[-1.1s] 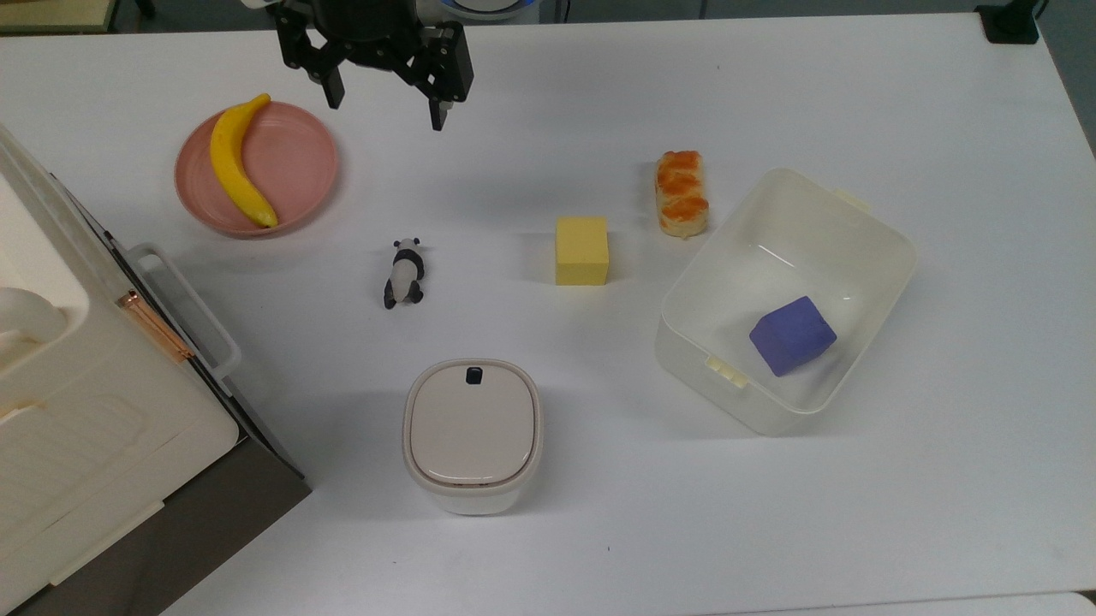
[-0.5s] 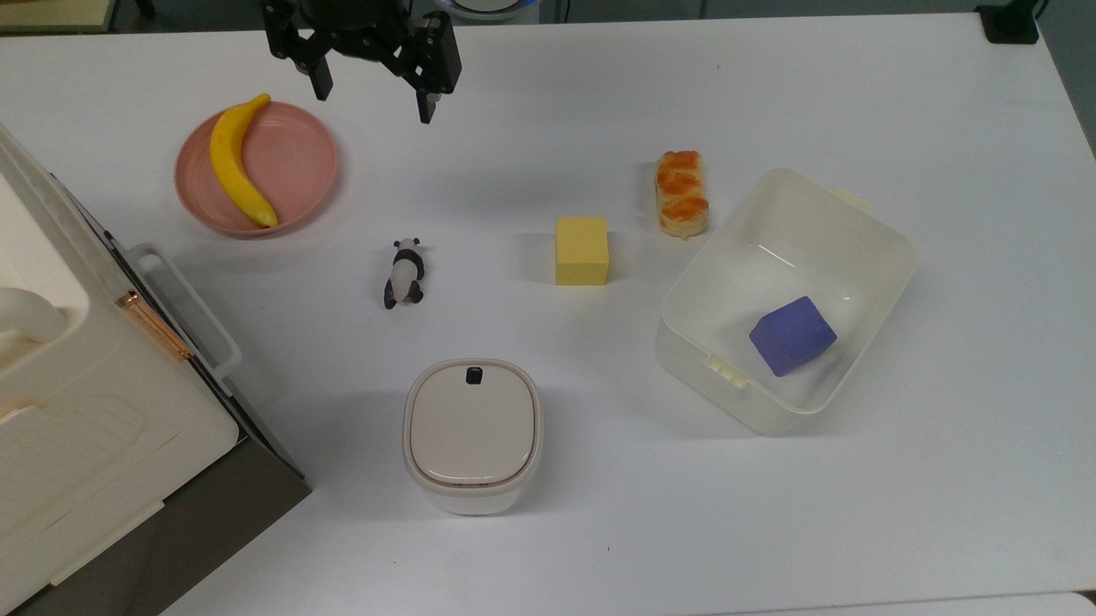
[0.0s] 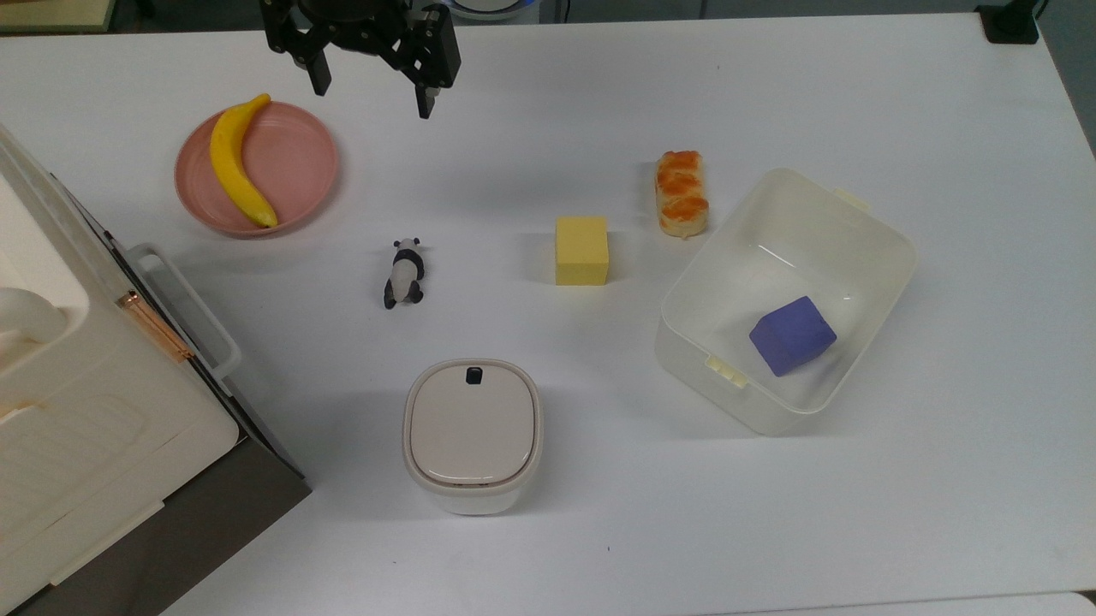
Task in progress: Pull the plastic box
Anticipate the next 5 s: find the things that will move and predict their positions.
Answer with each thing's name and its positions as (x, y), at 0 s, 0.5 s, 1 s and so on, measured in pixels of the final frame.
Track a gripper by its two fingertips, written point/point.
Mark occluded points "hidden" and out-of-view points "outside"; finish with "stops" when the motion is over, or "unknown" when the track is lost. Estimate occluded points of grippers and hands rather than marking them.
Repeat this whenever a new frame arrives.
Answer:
gripper: (330, 90)/(423, 111) (329, 89)/(422, 111) (334, 86)/(427, 107) (340, 85)/(433, 105) (341, 82)/(434, 101) (394, 97)/(488, 108) (531, 169)/(626, 165) (618, 220)/(710, 206) (670, 228)/(748, 192) (731, 253)/(794, 207) (748, 288)/(805, 242)

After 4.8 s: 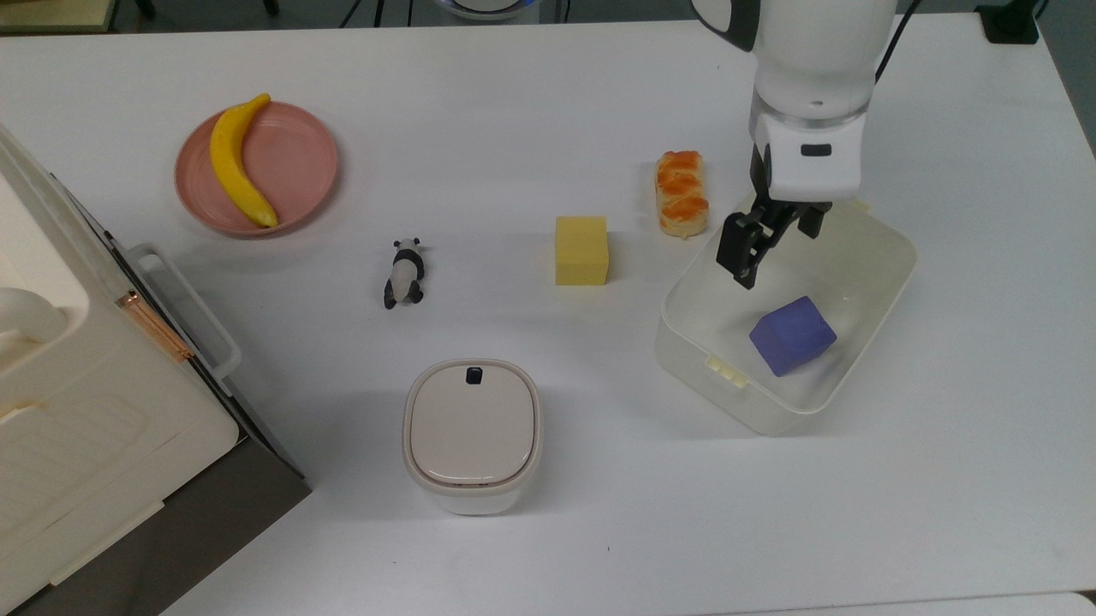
translucent plastic box: (786, 301) (786, 301) (786, 301) (786, 301) (784, 300) (766, 293) (737, 284) (714, 281) stops
blue cube: (793, 335) (793, 335) (793, 335) (793, 335) (791, 333) (775, 324) (748, 315) (726, 313) stops
toy bread loaf: (682, 193) (682, 193) (682, 193) (682, 193) (682, 193) (679, 192) (671, 187) (663, 181) stops
gripper: (747, 280)/(806, 234) (751, 292)/(805, 246) (738, 304)/(784, 256) (727, 301)/(765, 250) (707, 305)/(745, 253) (664, 307)/(697, 252) (636, 308)/(668, 251) (607, 306)/(641, 248) (613, 295)/(648, 236) (627, 251)/(675, 195) (532, 140)/(613, 103)

